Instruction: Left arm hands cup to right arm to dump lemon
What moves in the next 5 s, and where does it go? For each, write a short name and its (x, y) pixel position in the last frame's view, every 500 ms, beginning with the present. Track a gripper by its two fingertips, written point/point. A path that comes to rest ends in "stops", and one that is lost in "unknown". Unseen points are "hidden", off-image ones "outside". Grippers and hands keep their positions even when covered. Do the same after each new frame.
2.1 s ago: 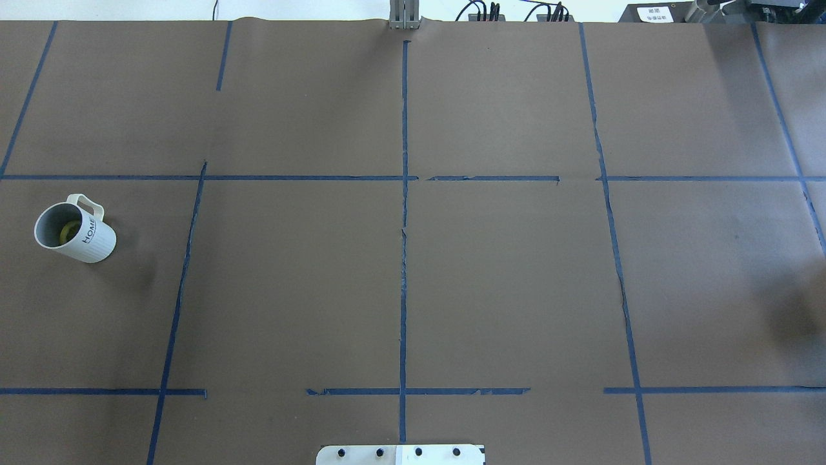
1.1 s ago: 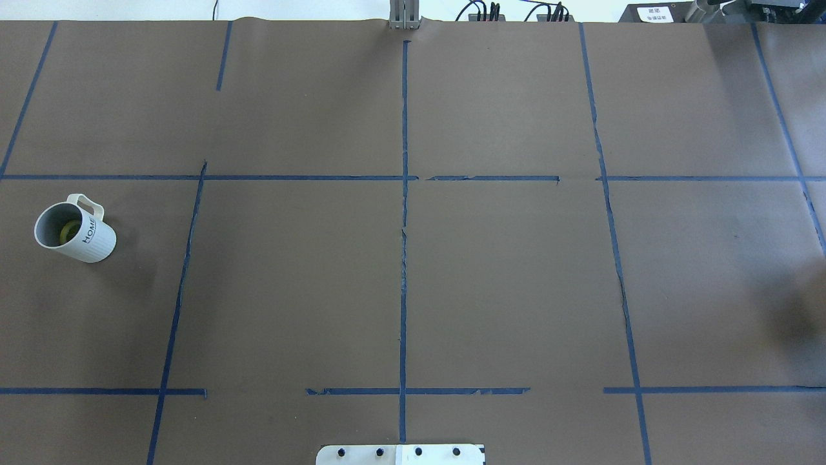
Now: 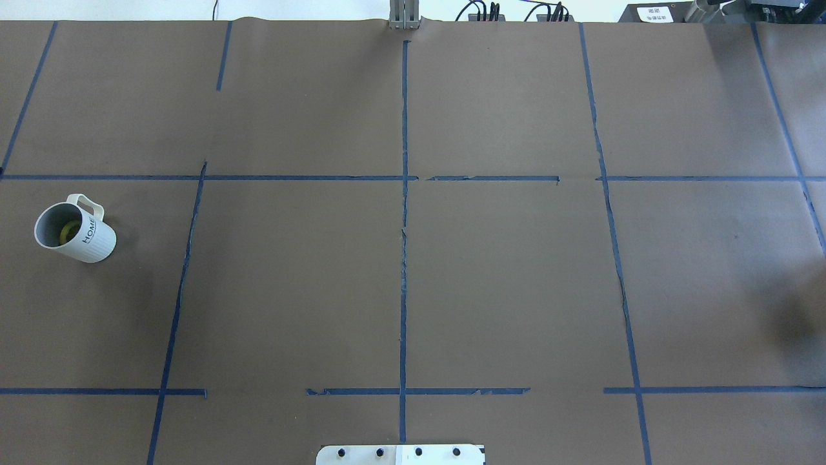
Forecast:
white mug: (76, 231) (76, 231) (76, 231) (77, 229) (78, 224) (80, 219) (165, 205) (255, 190) (325, 182) (364, 184) (396, 193)
yellow lemon: (70, 232) (70, 232) (70, 232) (70, 231) (72, 226) (74, 222) (156, 209) (244, 195) (312, 187) (351, 189) (382, 200)
robot's left gripper: outside/(20, 182) outside/(43, 214) (11, 226)/(58, 226) (37, 229)/(47, 229) (37, 229)/(38, 229) (53, 212)/(55, 212) (111, 187)/(113, 187) (231, 188)/(232, 187) (307, 187)/(309, 186) (345, 195)/(347, 194) (369, 202)/(371, 201)
robot's right gripper: outside outside outside outside outside outside (749, 147)/(781, 118) (625, 153)/(652, 120) (527, 174)/(555, 137) (435, 204)/(471, 165) (403, 242)/(441, 203)

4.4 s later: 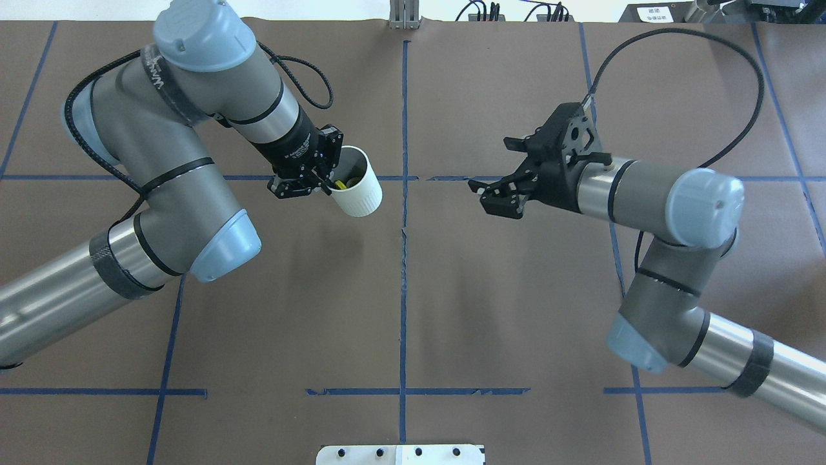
white mug: (354, 181) (389, 190) (404, 201) (417, 211) (424, 220) (422, 224) (425, 223) (455, 190) (529, 149) (623, 112) hidden
yellow lemon: (341, 186) (375, 196) (390, 208) (401, 221) (411, 230) (414, 237) (414, 238) hidden hidden hidden hidden
robot's left gripper: (335, 193)/(337, 191) (365, 201)/(367, 200) (376, 208)/(377, 206) (389, 228)/(391, 226) (399, 237)/(400, 236) (388, 247)/(409, 224) (324, 235)/(371, 192) (239, 237)/(292, 220) (155, 225)/(208, 235) (149, 226)/(203, 229) (158, 227)/(213, 225)
robot's right gripper: (456, 190)/(489, 151) (406, 236)/(444, 197) (403, 246)/(441, 207) (403, 247)/(441, 207) (404, 247)/(441, 207) (405, 252)/(438, 216) (405, 253)/(439, 217) (419, 229)/(455, 198) (494, 168)/(533, 150) (639, 146)/(678, 129) (782, 201)/(817, 182)

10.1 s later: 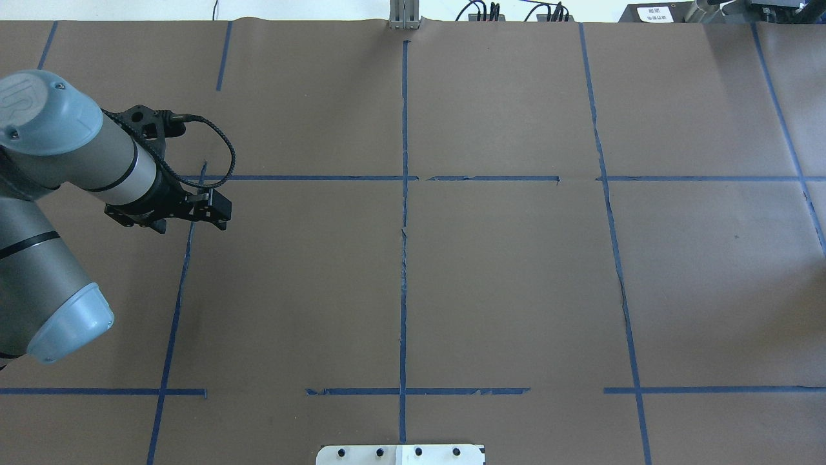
white mug: hidden hidden (820, 125) (744, 84) (623, 99) (523, 135) (449, 184) (399, 208) (389, 210) stops
robot's left gripper: (167, 228)/(223, 225) (167, 228)/(222, 225) (187, 241)/(242, 239) (235, 235)/(289, 233) (243, 228)/(297, 213) (258, 210)/(311, 182) (278, 205)/(328, 169) (307, 209)/(356, 171) (325, 232)/(374, 197) (331, 232)/(378, 199) (338, 230)/(376, 206)
robot's right gripper: outside outside (820, 134)/outside (666, 110)/(696, 93) (543, 133)/(582, 112) (451, 187)/(492, 163) (405, 220)/(447, 196) (380, 228)/(421, 204) (375, 228)/(417, 204) stops

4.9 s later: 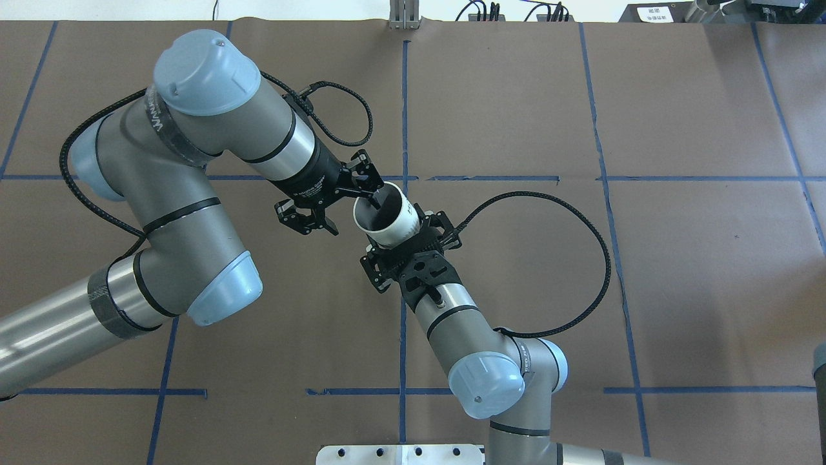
white mug: (387, 213) (387, 213) (387, 213) (388, 214) (391, 214) (391, 214) (391, 214) (387, 211) (357, 170) (287, 156) (204, 160)
robot's left gripper: (336, 230)/(377, 204) (350, 225)/(367, 215) (352, 226)/(367, 217) (354, 227)/(367, 220) (360, 225)/(361, 224) (361, 224)/(363, 223) (362, 224)/(364, 222) (358, 218)/(359, 217) (332, 176)/(334, 175) (258, 157)/(260, 156) (169, 158)/(171, 157)
robot's right gripper: (372, 233)/(413, 208) (372, 233)/(414, 208) (372, 233)/(413, 208) (372, 233)/(414, 208) (375, 235)/(421, 208) (376, 237)/(421, 209) (376, 237)/(421, 210) (376, 238)/(421, 211) (375, 240)/(420, 212) (370, 231)/(417, 204) (372, 202)/(418, 176)

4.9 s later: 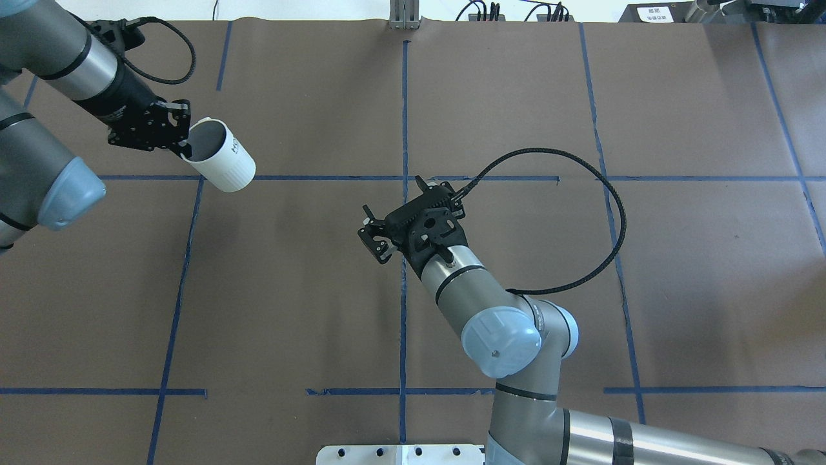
white mug: (219, 155) (134, 181) (48, 208) (47, 227) (71, 243) stops
robot's left gripper: (185, 155)/(187, 155) (83, 181)/(85, 181) outside outside (36, 240)/(37, 240) (28, 240)/(53, 241) outside/(5, 230) outside outside outside outside
robot's right gripper: (369, 207)/(416, 181) (404, 180)/(449, 158) (493, 145)/(540, 131) (619, 103)/(665, 91) (680, 112)/(724, 100) (692, 121)/(736, 109) (755, 139)/(799, 126) outside outside outside outside

